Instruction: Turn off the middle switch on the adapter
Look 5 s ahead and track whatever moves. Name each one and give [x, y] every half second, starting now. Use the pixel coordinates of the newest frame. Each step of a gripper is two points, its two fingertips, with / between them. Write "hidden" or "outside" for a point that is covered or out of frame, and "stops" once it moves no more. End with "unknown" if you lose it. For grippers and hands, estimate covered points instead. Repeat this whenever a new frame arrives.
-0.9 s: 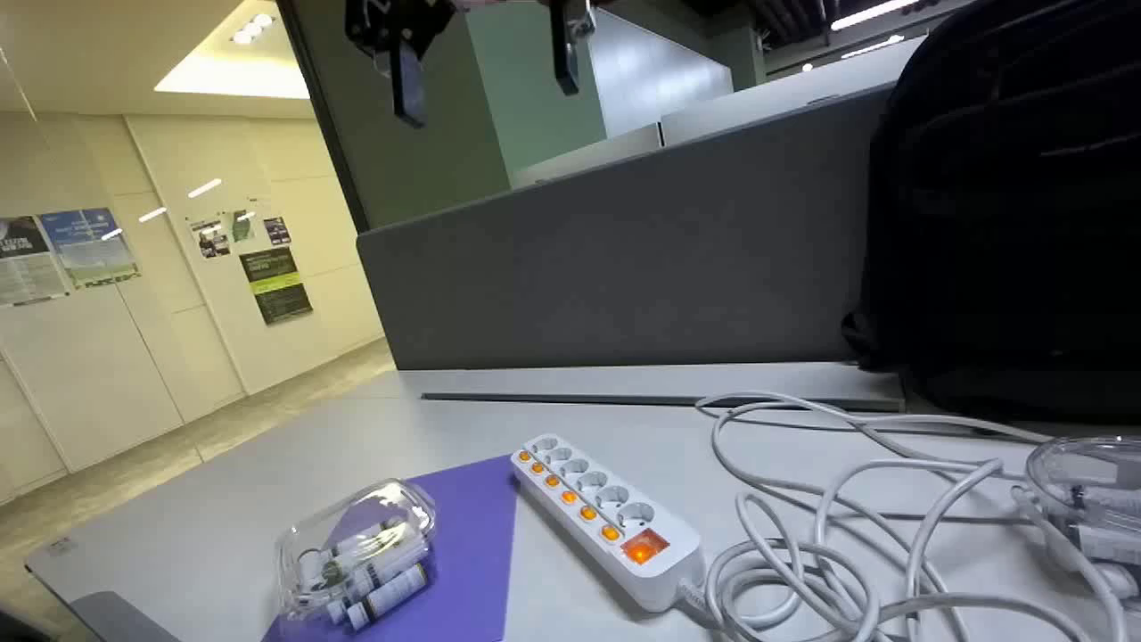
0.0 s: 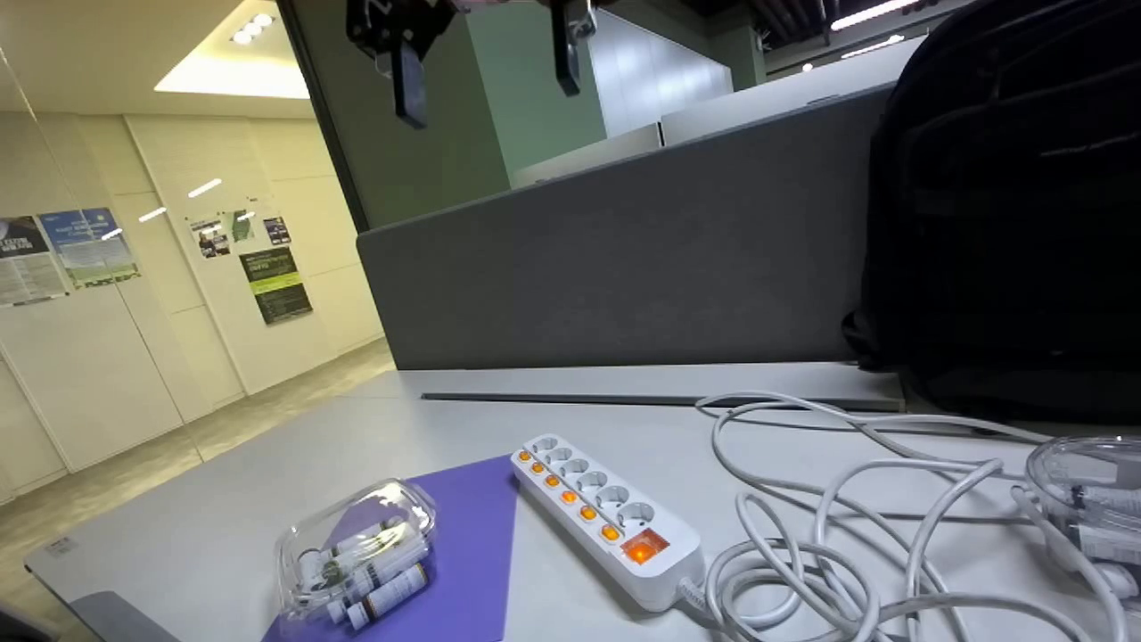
black two-finger gripper: [415, 127]/[572, 95] [449, 163]/[590, 130] [472, 284]/[585, 260] [503, 367]/[581, 351] [528, 405]/[566, 397] [546, 428]/[554, 426] [562, 460]/[570, 458] [566, 490]/[575, 488] [565, 506]/[574, 505] [564, 508]/[573, 506] [556, 494]/[565, 493]

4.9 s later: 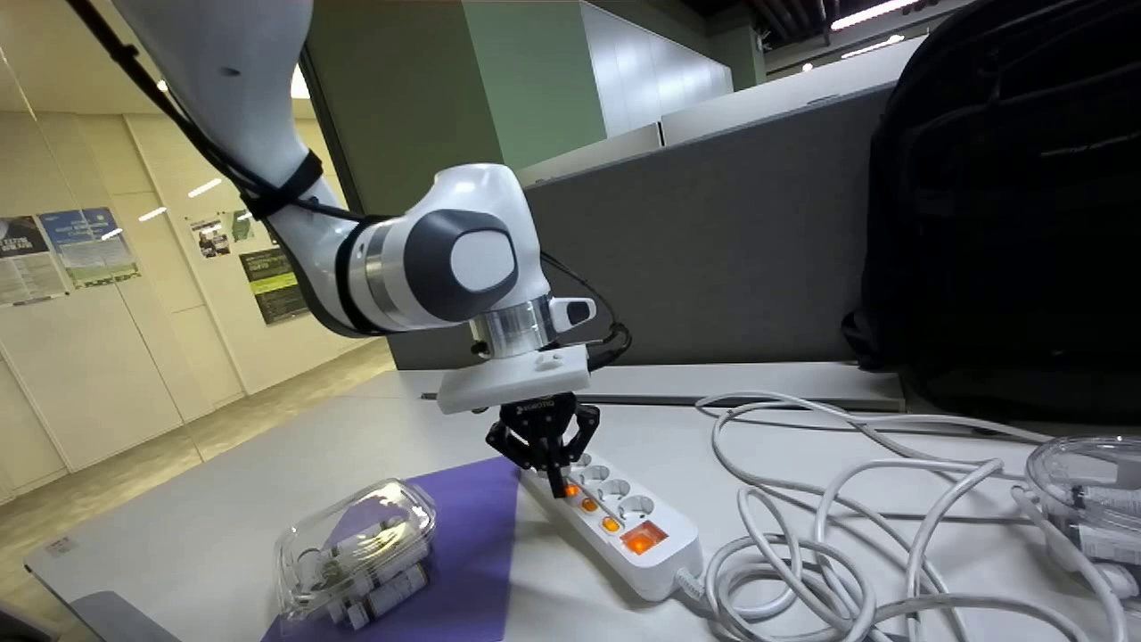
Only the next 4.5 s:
black two-finger gripper: [554, 498]/[563, 496] [564, 476]/[573, 475] [569, 480]/[578, 478] [565, 486]/[574, 485] [562, 494]/[571, 492] [568, 505]/[577, 504] [569, 504]/[578, 502] [564, 490]/[573, 489] stops

